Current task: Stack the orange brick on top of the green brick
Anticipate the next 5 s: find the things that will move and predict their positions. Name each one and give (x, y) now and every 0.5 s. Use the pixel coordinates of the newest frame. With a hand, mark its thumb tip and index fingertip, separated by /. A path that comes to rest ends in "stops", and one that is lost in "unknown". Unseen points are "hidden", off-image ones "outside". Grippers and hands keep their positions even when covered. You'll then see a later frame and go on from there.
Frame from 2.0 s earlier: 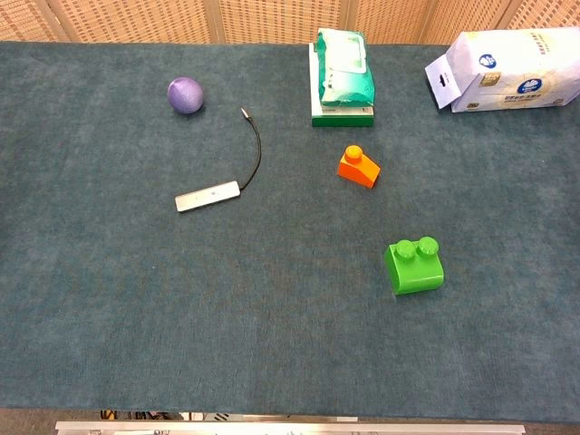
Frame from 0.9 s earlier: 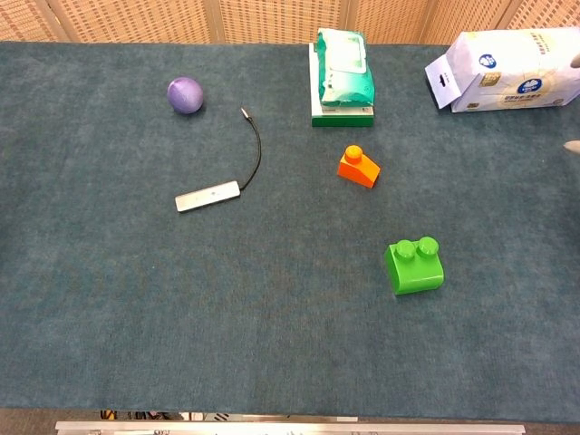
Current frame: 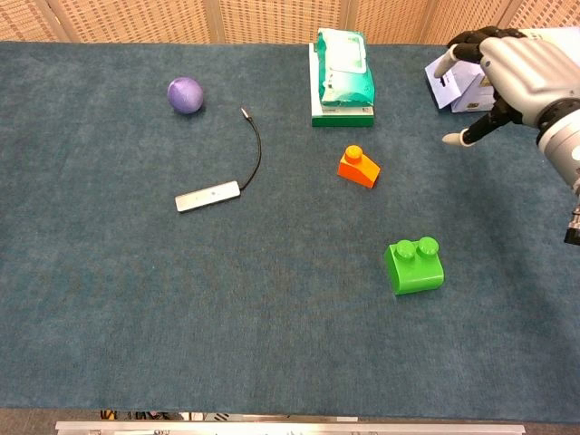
orange brick: (358, 168) (358, 168) (358, 168) (358, 168) (358, 168) (358, 168) (358, 168) (358, 168) (359, 167) (363, 164) (368, 160)
five-fingered robot hand: (444, 139)/(436, 75) (411, 163)/(391, 108) (391, 183)/(372, 138) (388, 186)/(372, 161) (386, 165)/(378, 173) (382, 163)/(381, 184) (380, 160)/(378, 180) (370, 160)/(367, 178) (364, 161)/(362, 177) (372, 158)/(371, 175) (382, 155)/(381, 173)

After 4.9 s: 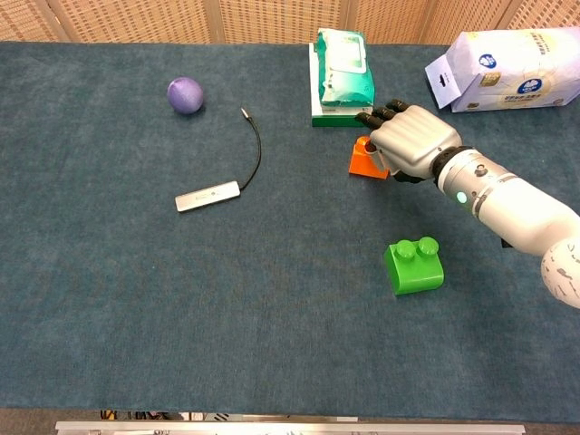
five-fingered robot hand: (382, 153)/(382, 170) (382, 163)/(378, 182) (392, 150)/(381, 159) (386, 159)/(382, 128) (383, 159)/(382, 129) (379, 168)/(378, 138) (384, 169)/(383, 140) (378, 172)/(378, 145) (374, 174)/(374, 148) (370, 176)/(371, 150) (369, 175)/(370, 151)

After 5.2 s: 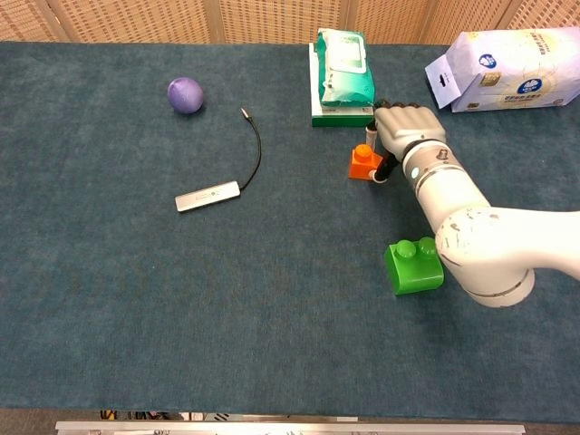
orange brick: (366, 163) (382, 150) (432, 157) (429, 207) (422, 227) (425, 235) (426, 241) stops
five-fingered robot hand: (370, 173)/(371, 150) (385, 161)/(384, 138) (441, 170)/(437, 138) (439, 219)/(430, 187) (432, 239)/(422, 208) (435, 247)/(424, 217) (436, 253)/(425, 223) (435, 256)/(425, 226) (435, 257)/(425, 228) (437, 256)/(423, 227) (437, 254)/(419, 224)

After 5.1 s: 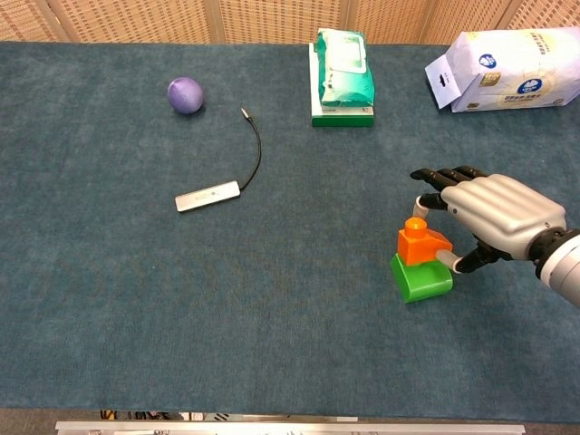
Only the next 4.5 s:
orange brick: (422, 243) (423, 248) (425, 255) stops
five-fingered robot hand: (437, 254)/(418, 223) (440, 259)/(417, 227) (447, 266)/(421, 235) (448, 261)/(422, 229) (449, 268)/(420, 235) (455, 272)/(427, 240) (458, 270)/(430, 237) (460, 275)/(431, 241) (476, 250)/(447, 212) (534, 179)/(511, 134)

